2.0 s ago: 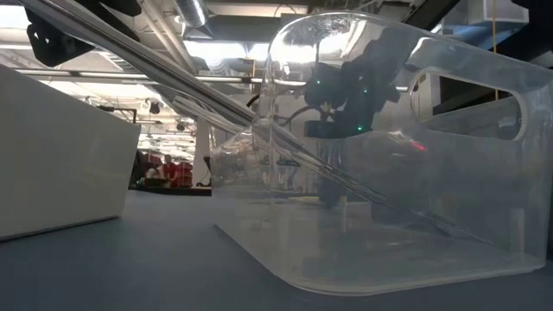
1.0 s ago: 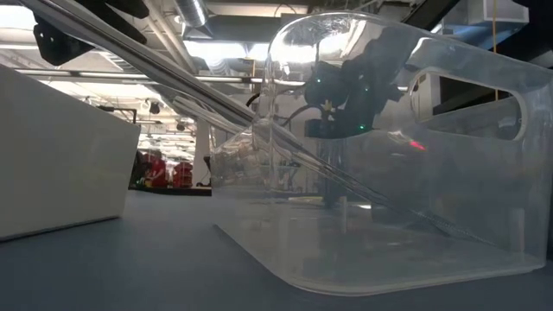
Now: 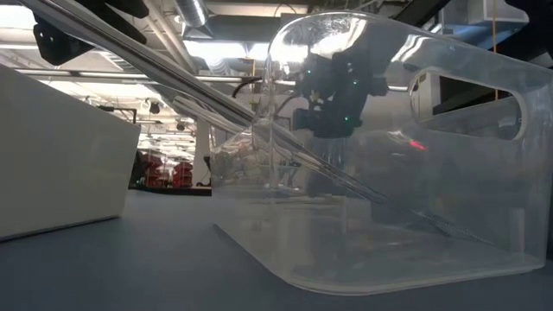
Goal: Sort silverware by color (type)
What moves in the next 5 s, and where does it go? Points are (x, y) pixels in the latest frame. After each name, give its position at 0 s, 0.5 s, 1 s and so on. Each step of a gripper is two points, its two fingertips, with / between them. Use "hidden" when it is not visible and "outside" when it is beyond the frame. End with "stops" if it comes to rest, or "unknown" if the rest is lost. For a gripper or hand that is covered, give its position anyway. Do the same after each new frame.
silver utensil: (318, 190) (300, 152) (282, 114) (264, 76) (255, 44) (283, 23) (314, 37) (316, 90) (315, 129) (318, 132) (319, 139)
robot's left gripper: (144, 40)/(145, 16) (144, 41)/(145, 17) (161, 43)/(162, 25) (164, 47)/(162, 32) (159, 55)/(155, 44) (154, 64)/(150, 55) stops
robot's right gripper: (305, 193)/(304, 193) (279, 161)/(279, 161) (245, 109)/(246, 109) (217, 47)/(217, 48) (205, 11)/(205, 13) outside outside/(231, 0) (233, 70)/(235, 72) (247, 100)/(248, 102) stops

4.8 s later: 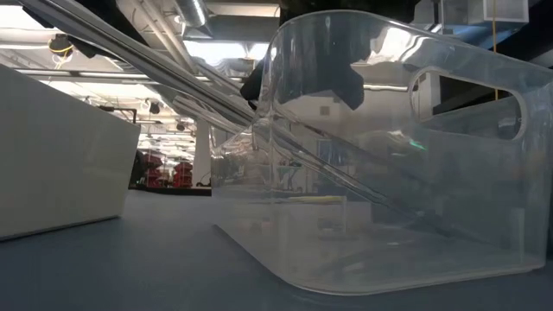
silver utensil: (318, 133) (320, 149) (322, 165) (324, 178) stops
robot's left gripper: (154, 64)/(150, 55) (154, 64)/(150, 55) (154, 64)/(150, 55) (154, 64)/(150, 55) (157, 59)/(153, 49) outside outside outside outside outside outside
robot's right gripper: (246, 100)/(248, 102) (246, 100)/(248, 101) (242, 94)/(252, 106) (239, 91)/(254, 108) (240, 89)/(255, 106) (272, 48)/(282, 63) (321, 32)/(327, 42) (343, 9)/(347, 19) (359, 7)/(361, 17) stops

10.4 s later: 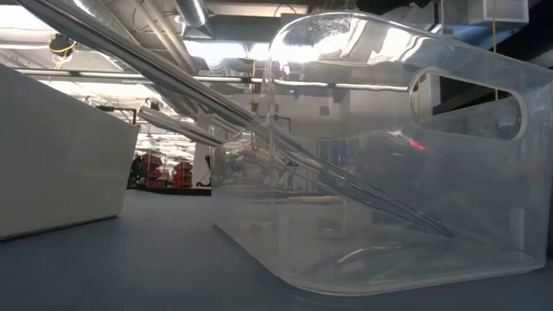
gold utensil: hidden hidden (177, 3) (65, 73) (82, 112) hidden hidden hidden hidden hidden hidden
robot's left gripper: outside outside outside (103, 73)/(106, 72) (75, 117)/(78, 118) (50, 142)/(53, 142) (49, 142)/(52, 143) (40, 143)/(53, 145) (34, 144)/(48, 147) (34, 143)/(48, 147) (41, 132)/(55, 135)

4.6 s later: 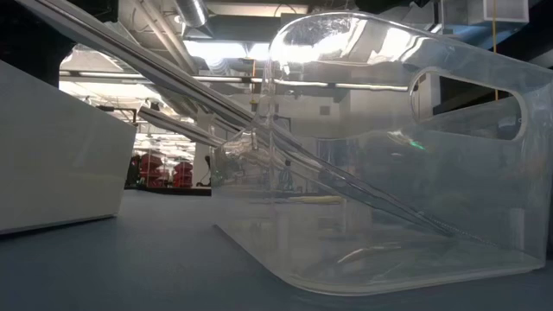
robot's left gripper: (34, 143)/(48, 147) (47, 118)/(61, 120) (96, 50)/(108, 45) (176, 44)/(186, 39) (222, 59)/(228, 59) (228, 32)/(231, 32) (208, 49)/(211, 46) (209, 93)/(211, 89) (211, 101)/(213, 97) stops
robot's right gripper: (359, 8)/(361, 17) (359, 8)/(361, 17) (359, 8)/(361, 17) (359, 9)/(362, 18) (355, 18)/(357, 26) (339, 59)/(341, 62) (330, 79)/(329, 82) (321, 130)/(320, 131) (313, 169)/(312, 169) (312, 190)/(312, 189) (315, 194)/(314, 193)

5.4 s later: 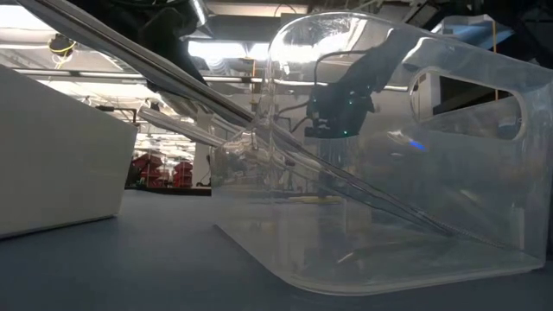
gold knife: (321, 200) (323, 200) (324, 200) (329, 196) (339, 187) (349, 124) (379, 103) (443, 83) (486, 87) hidden hidden
robot's right gripper: (317, 195)/(316, 194) (323, 208)/(321, 207) (323, 209)/(323, 208) (323, 203)/(322, 203) (335, 177)/(335, 178) (348, 125)/(348, 127) (413, 96)/(413, 99) (520, 65)/(519, 68) outside outside outside

